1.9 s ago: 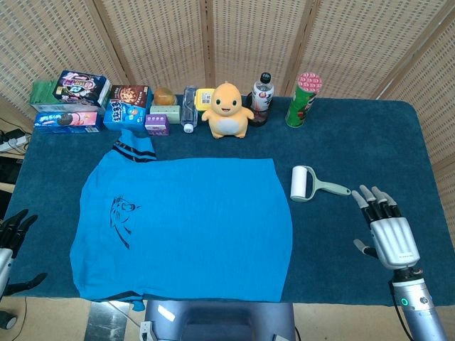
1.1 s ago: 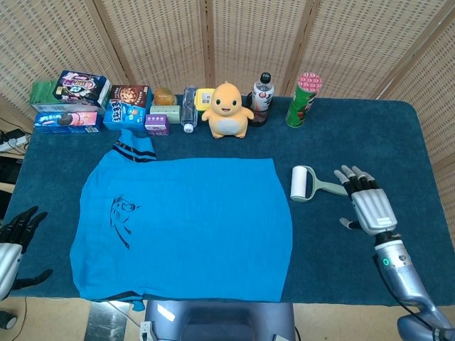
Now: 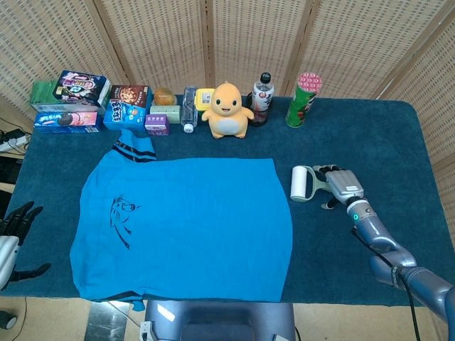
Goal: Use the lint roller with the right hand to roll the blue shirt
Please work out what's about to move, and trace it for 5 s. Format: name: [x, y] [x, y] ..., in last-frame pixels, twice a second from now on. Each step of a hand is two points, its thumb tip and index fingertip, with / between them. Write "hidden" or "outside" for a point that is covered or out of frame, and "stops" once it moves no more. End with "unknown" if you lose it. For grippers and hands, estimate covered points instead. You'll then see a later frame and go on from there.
pale green lint roller: [313, 185] [310, 188] [307, 186] [299, 182] [281, 186] [246, 199] [226, 207] [246, 204] [277, 195] [283, 194] [261, 201]
left robot hand: [50, 264]/[43, 207] [49, 264]/[41, 206] [50, 265]/[41, 207] [50, 266]/[41, 209] [50, 267]/[42, 210] [51, 269]/[45, 211] [51, 270]/[45, 212] [52, 271]/[47, 213] [54, 272]/[50, 214] [54, 273]/[49, 215] [51, 274]/[46, 215]
right robot hand: [322, 206]/[315, 168] [318, 199]/[316, 175] [321, 198]/[316, 175] [314, 195]/[307, 172] [296, 197]/[287, 176] [259, 207]/[250, 189] [236, 212]/[227, 197] [259, 209]/[249, 195] [290, 201]/[281, 187] [293, 201]/[282, 186] [265, 207]/[253, 192]

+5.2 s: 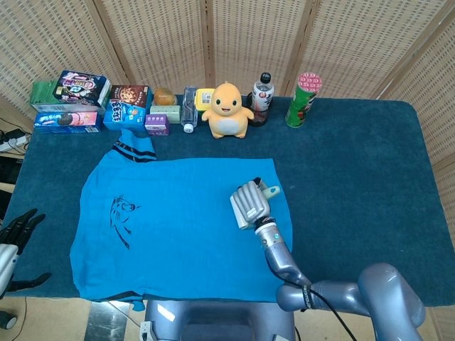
pale green lint roller: [250, 204] [250, 205] [286, 193] [293, 185] [256, 190] [233, 206] [253, 204] [285, 194] [314, 182] [331, 179] [333, 188]
left robot hand: [50, 274]/[45, 215] [50, 274]/[44, 215] [52, 274]/[46, 215] [53, 274]/[48, 216] [53, 274]/[49, 216] [53, 274]/[49, 216] [54, 275]/[50, 217] [56, 275]/[53, 217] stops
right robot hand: [252, 210]/[240, 195] [253, 211]/[240, 196] [289, 199]/[276, 184] [297, 190]/[284, 174] [260, 194]/[247, 178] [238, 208]/[226, 194] [260, 208]/[248, 194] [293, 199]/[281, 184] [323, 187]/[311, 170] [338, 183]/[327, 159] [338, 191]/[325, 151]

